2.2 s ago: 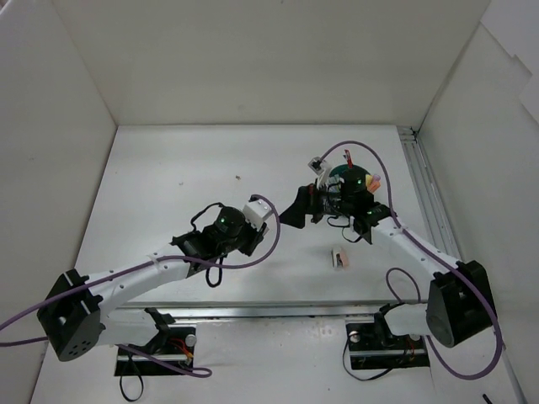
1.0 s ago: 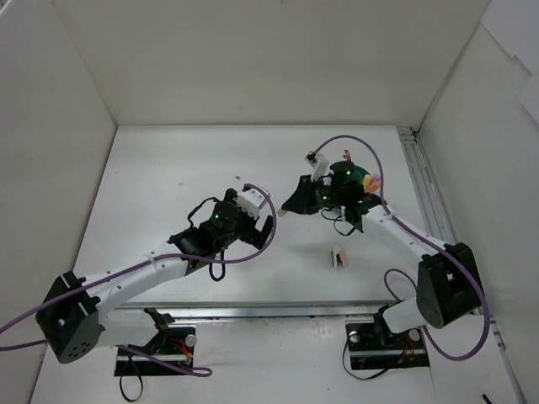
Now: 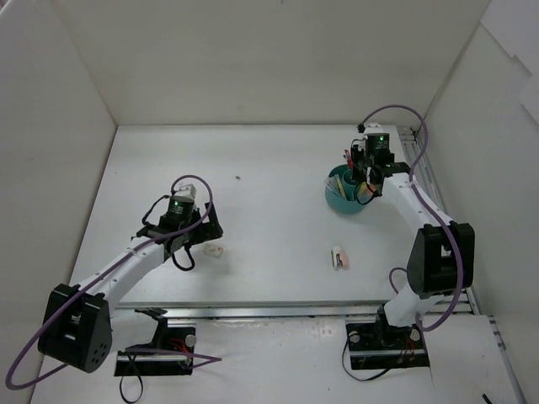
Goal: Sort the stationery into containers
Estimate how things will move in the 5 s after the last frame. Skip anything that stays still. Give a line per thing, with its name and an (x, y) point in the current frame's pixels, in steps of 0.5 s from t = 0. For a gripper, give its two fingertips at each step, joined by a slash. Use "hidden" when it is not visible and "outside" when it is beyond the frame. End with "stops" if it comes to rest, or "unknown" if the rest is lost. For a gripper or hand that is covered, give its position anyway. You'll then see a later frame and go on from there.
small white box: (213, 250) (213, 250) (215, 249) (224, 245) (229, 242) hidden hidden hidden hidden (332, 159) hidden
robot's left gripper: (195, 237)/(221, 230) (196, 241)/(222, 233) (203, 252)/(226, 240) (214, 250)/(226, 246) (224, 236)/(237, 235) (256, 217)/(266, 226) (265, 216)/(274, 225) (265, 214)/(274, 224) (255, 199)/(275, 218) (226, 199)/(250, 212) (223, 202)/(247, 213)
robot's right gripper: (354, 172)/(355, 172) (338, 171)/(365, 171) (343, 170)/(372, 168) (345, 171)/(374, 170) (333, 178)/(359, 172) (279, 203)/(294, 199) (261, 212)/(270, 210) (262, 218)/(263, 218) (291, 180)/(293, 180) (332, 146)/(334, 145) (336, 155)/(338, 154)

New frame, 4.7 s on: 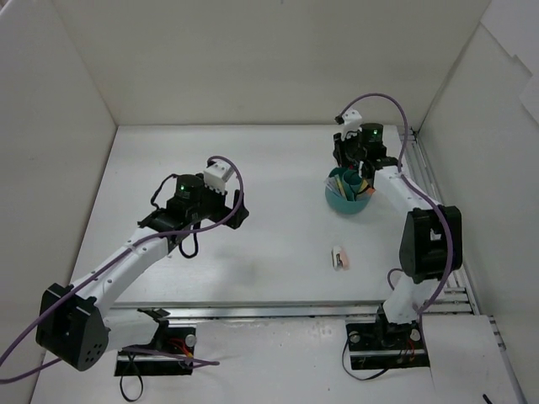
pink and white mini stapler: (339, 258) (339, 258) (339, 258) (339, 258) (339, 258) (339, 258) (338, 242) hidden hidden hidden hidden
robot's left gripper: (224, 200)/(248, 212) (223, 203)/(247, 214) (222, 204)/(247, 214) (222, 203)/(246, 213) (219, 202)/(244, 212) (216, 212)/(241, 221) (213, 211)/(239, 220) (208, 211)/(235, 218) (203, 204)/(231, 211) stops
robot's right gripper: (335, 152)/(337, 151) (336, 155)/(338, 154) (337, 162)/(342, 160) (333, 155)/(350, 149) (312, 200)/(338, 191) (322, 258)/(349, 258) (333, 256)/(339, 256) (343, 176)/(351, 176) (338, 158)/(344, 157) (338, 161)/(344, 160) (340, 170)/(347, 170)

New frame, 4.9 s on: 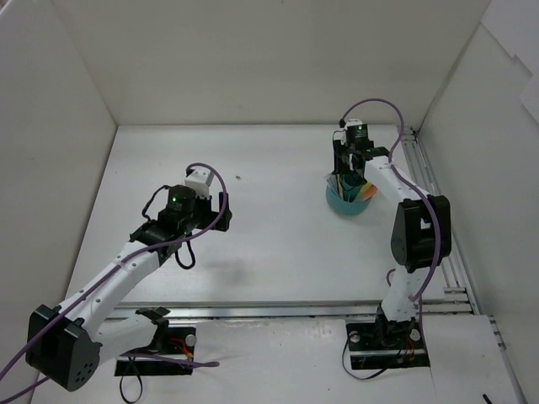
teal round stationery organizer: (349, 190) (350, 192) (350, 193) (350, 193) (350, 193) (352, 195) (353, 197) stops
robot's left gripper: (202, 208)/(230, 213) (202, 208)/(230, 214) (203, 209)/(231, 214) (203, 208)/(231, 214) (203, 208)/(231, 213) (203, 208)/(231, 213) (203, 208)/(231, 213) (204, 209)/(232, 214) (204, 209)/(232, 214) (197, 202)/(227, 206) (151, 214)/(183, 204)
robot's right gripper: (338, 169)/(344, 168) (340, 172)/(350, 171) (342, 170)/(357, 168) (336, 154)/(351, 152) (336, 169)/(343, 166) (336, 173)/(341, 168) (340, 174)/(344, 168) (338, 183)/(348, 170) (335, 183)/(348, 167) (343, 159)/(369, 147) (377, 196)/(407, 206)

